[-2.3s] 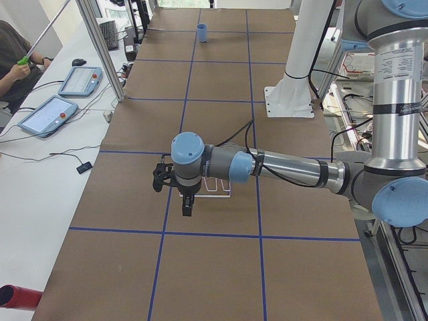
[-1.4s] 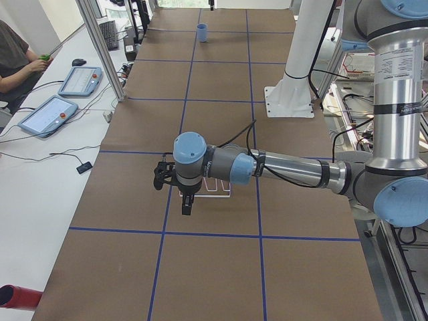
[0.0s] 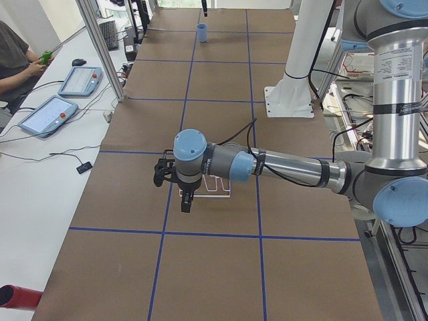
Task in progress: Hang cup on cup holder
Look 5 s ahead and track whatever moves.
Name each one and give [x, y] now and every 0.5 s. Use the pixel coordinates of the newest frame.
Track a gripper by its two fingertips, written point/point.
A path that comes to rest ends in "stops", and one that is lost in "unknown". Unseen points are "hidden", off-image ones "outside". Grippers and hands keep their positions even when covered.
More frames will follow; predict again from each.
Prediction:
light blue cup: [202, 33] [202, 33] [202, 33] [200, 29] [199, 25] [197, 22] [199, 29] [202, 35] [206, 39] [210, 43] [214, 43]
robot's left gripper: [187, 208]/[191, 186] [187, 208]/[191, 185] [187, 208]/[191, 185] [187, 209]/[192, 186] [187, 208]/[192, 185] [186, 198]/[190, 175] [183, 164]/[185, 142] [188, 123]/[188, 103] [196, 99]/[195, 80] [203, 90]/[201, 71] [213, 80]/[209, 62]
robot's right gripper: [205, 15]/[204, 10] [201, 22]/[200, 16] [202, 27]/[201, 22] [202, 28]/[202, 26] [198, 22]/[198, 21] [196, 17]/[196, 17] [198, 23]/[199, 23] [202, 32]/[202, 32] [209, 41]/[209, 41] [211, 48]/[211, 48] [216, 44]/[216, 44]

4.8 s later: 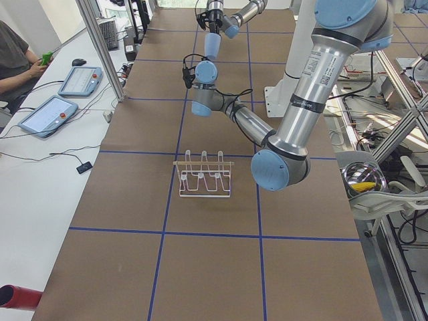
light blue cup: [212, 45] [218, 39] [222, 35] [224, 35] [226, 34] [227, 33] [226, 34] [223, 35] [214, 39] [201, 57] [187, 75]
robot's left gripper: [209, 85]/[206, 67] [220, 68]/[214, 51] [224, 57]/[218, 41] [225, 52]/[218, 38] [229, 52]/[221, 37] [230, 50]/[223, 36] [230, 46]/[224, 36] [229, 47]/[223, 37] [220, 51]/[215, 41] [196, 64]/[193, 51] [174, 84]/[173, 70]
robot's right gripper: [214, 46]/[214, 46] [220, 41]/[220, 41] [224, 38]/[224, 39] [225, 37]/[226, 38] [227, 38]/[228, 38] [230, 39]/[230, 39] [229, 36]/[232, 42] [227, 27]/[232, 42] [220, 24]/[224, 39] [209, 33]/[208, 43] [201, 38]/[198, 42]

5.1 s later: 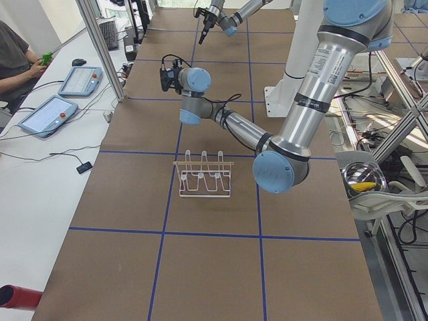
light blue cup: [185, 78] [157, 98] [168, 114] [180, 127] [180, 133] [182, 139] [184, 143] [186, 147] [187, 152] [188, 157] [189, 161]
robot's left gripper: [170, 87]/[169, 73] [156, 102]/[157, 88] [176, 112]/[179, 101] [180, 127]/[183, 116] [180, 135]/[183, 124] [182, 139]/[184, 127] [182, 142]/[184, 130] [184, 146]/[186, 135] [185, 150]/[187, 139] [184, 157]/[186, 145] [186, 156]/[188, 139]
robot's right gripper: [200, 37]/[198, 42] [197, 34]/[194, 34] [196, 27]/[192, 24] [197, 20]/[193, 16] [194, 11]/[190, 5] stops

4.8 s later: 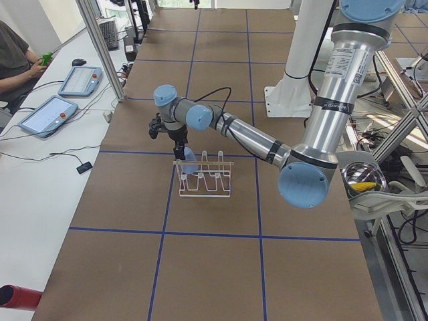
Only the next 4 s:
robot's left gripper: [184, 159]/[186, 144] [189, 150]/[191, 133] [184, 158]/[190, 140] [180, 188]/[188, 170] [179, 202]/[185, 181] [178, 201]/[184, 179] [178, 199]/[184, 177] stops
robot's right gripper: [195, 8]/[190, 2] [195, 8]/[190, 2] [195, 8]/[190, 2] [195, 8]/[191, 2] [197, 6]/outside [204, 5]/outside [205, 5]/outside [211, 5]/outside [212, 4]/outside

